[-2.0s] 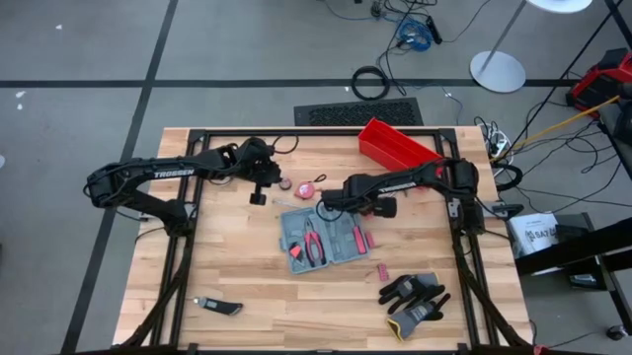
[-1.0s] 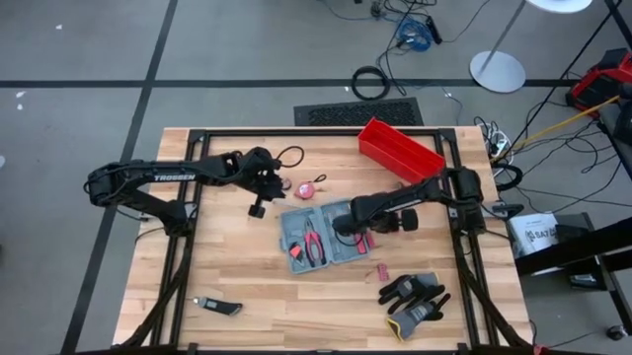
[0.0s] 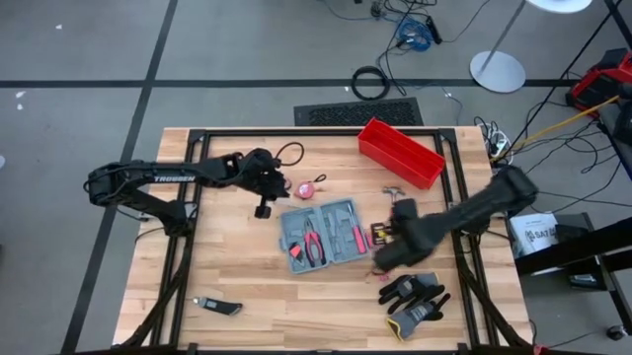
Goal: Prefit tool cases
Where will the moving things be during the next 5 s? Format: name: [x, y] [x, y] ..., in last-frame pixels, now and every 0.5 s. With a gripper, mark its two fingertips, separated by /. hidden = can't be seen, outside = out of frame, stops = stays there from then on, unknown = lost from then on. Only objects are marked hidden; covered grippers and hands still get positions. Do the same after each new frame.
pink-handled hammer: [394, 212] [394, 212] [394, 212] hidden hidden hidden hidden hidden [382, 222] stops
robot's left gripper: [289, 196]/[289, 196] [316, 193]/[316, 193] [374, 204]/[371, 208] [406, 197]/[405, 202] [388, 209]/[388, 215] [373, 197]/[374, 202] [366, 204]/[368, 209] [368, 211]/[371, 215] [372, 214]/[374, 219] [379, 220]/[380, 225] [381, 225]/[379, 232]
robot's right gripper: [400, 221]/[400, 221] [402, 213]/[402, 213] [414, 208]/[415, 207] [416, 206]/[417, 204] [415, 208]/[416, 207] [413, 213]/[414, 211] [411, 226]/[412, 224] [410, 235]/[411, 233] stops

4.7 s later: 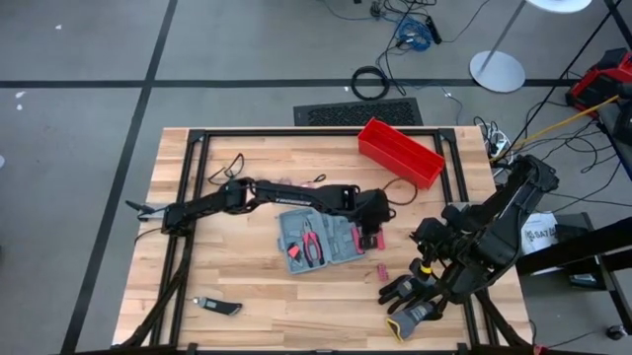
robot's left gripper: [380, 223]/[380, 228] [383, 225]/[377, 231] [383, 225]/[375, 228] [380, 228]/[373, 230] [385, 230]/[378, 232] [382, 233]/[382, 233] [381, 216]/[381, 216] [343, 137]/[342, 138] [284, 95]/[284, 97] [294, 117]/[294, 118] [293, 126]/[293, 127]
robot's right gripper: [412, 236]/[413, 234] [411, 238]/[414, 233] [412, 242]/[418, 235] [414, 248]/[421, 242] [414, 247]/[420, 241] [412, 245]/[419, 239] [410, 244]/[418, 241] [383, 223]/[396, 215] [375, 211]/[388, 204] [377, 214]/[378, 213] [378, 199]/[379, 199]

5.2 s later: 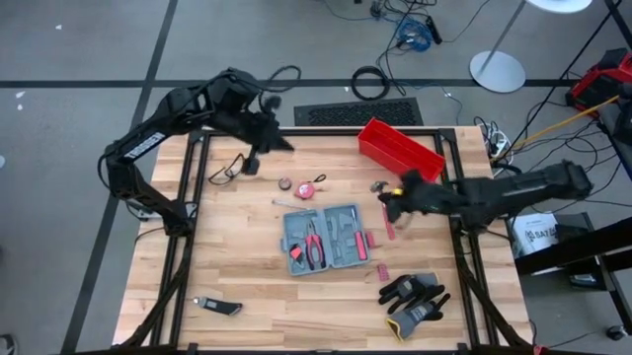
pink-handled hammer: [384, 210] [388, 220] [363, 242] [358, 244] [364, 228] [370, 213] [374, 201] [369, 205] [364, 217] [359, 228] [355, 237]
robot's left gripper: [291, 149]/[291, 150] [324, 208]/[323, 208] [344, 239]/[337, 244] [357, 251]/[349, 257] [363, 251]/[360, 254] [373, 229]/[371, 232] [371, 199]/[371, 202] [360, 202]/[361, 204] [350, 214]/[351, 214] [346, 230]/[347, 230] [360, 246]/[361, 246]
robot's right gripper: [379, 196]/[380, 196] [392, 211]/[392, 210] [366, 238]/[366, 236] [358, 241]/[357, 239] [359, 240]/[358, 235] [375, 227]/[373, 214] [382, 200]/[386, 190] [387, 190]/[392, 181] [375, 203]/[379, 195] [365, 219]/[367, 213] [370, 231]/[370, 224]

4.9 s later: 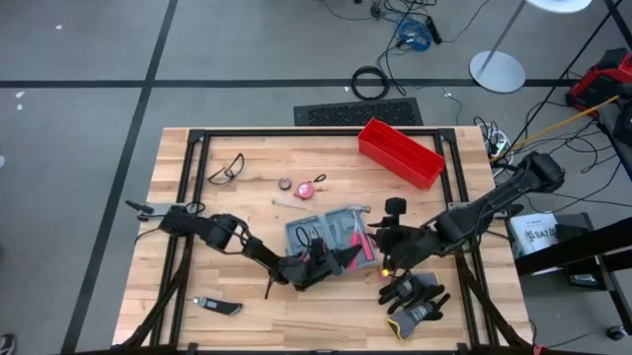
pink-handled hammer: [355, 237] [354, 240] [352, 243] [350, 247] [350, 247] [354, 250] [356, 255] stops
robot's left gripper: [361, 245]/[361, 245] [360, 246]/[360, 246] [362, 249]/[362, 248] [365, 254]/[364, 253] [366, 254]/[364, 250] [368, 257]/[366, 253] [370, 264]/[369, 262] [376, 284]/[376, 285] [371, 276]/[372, 279] [370, 280]/[370, 283] [366, 282]/[367, 286]
robot's right gripper: [368, 233]/[369, 226] [364, 232]/[363, 226] [353, 233]/[352, 230] [352, 230]/[352, 230] [360, 228]/[360, 228] [367, 225]/[367, 225] [376, 224]/[376, 224] [383, 235]/[383, 227] [363, 254]/[363, 240] [347, 262]/[346, 251] [345, 249]/[345, 247]

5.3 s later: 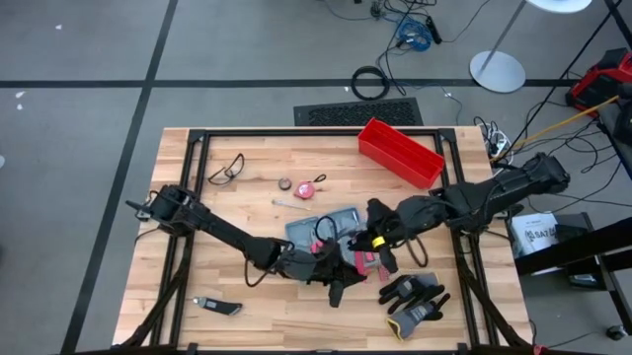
pink-handled hammer: [357, 252] [359, 229] [345, 241] [347, 240] [348, 239] [349, 238] [349, 238] [350, 239] [347, 242] stops
robot's left gripper: [362, 281]/[363, 286] [293, 247]/[296, 254] [276, 224]/[280, 231] [276, 220]/[280, 224] [282, 220]/[286, 224] [282, 220]/[286, 224] [304, 222]/[308, 227] [312, 220]/[315, 224] stops
robot's right gripper: [349, 244]/[349, 241] [351, 222]/[351, 220] [333, 230]/[333, 229] [334, 235]/[334, 233] [335, 233]/[337, 228] [335, 232]/[336, 226] [363, 219]/[366, 214] [357, 231]/[357, 231] [348, 231]/[348, 231] [337, 224]/[337, 224] [352, 232]/[352, 232]

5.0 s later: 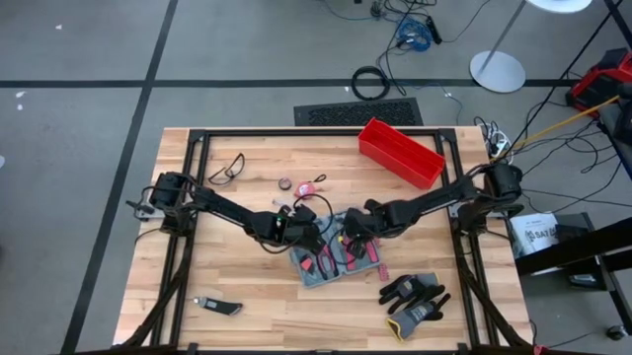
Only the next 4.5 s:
pink-handled hammer: [349, 245] hidden hidden hidden hidden [324, 238] [322, 238] [334, 228] [348, 240] [346, 259]
pink-handled screwdriver: [368, 242] [365, 250] [365, 252] hidden hidden hidden [361, 263] stops
hex key set in pink holder: [307, 265] [301, 264] [300, 264] hidden hidden hidden hidden [294, 261] stops
robot's left gripper: [313, 223]/[317, 227] [313, 224]/[316, 227] [313, 225]/[317, 229] [314, 223]/[317, 228] [312, 239]/[313, 248] [305, 237]/[308, 249] [305, 240]/[306, 244] [315, 234]/[317, 238] [341, 262]/[342, 264] [344, 275]/[345, 274]
robot's right gripper: [352, 232]/[352, 232] [339, 230]/[339, 230] [344, 231]/[344, 231] [342, 235]/[342, 233] [350, 246]/[352, 237] [356, 257]/[357, 245] [355, 257]/[357, 245] [357, 257]/[358, 245] [378, 244]/[381, 231] [368, 254]/[370, 240]

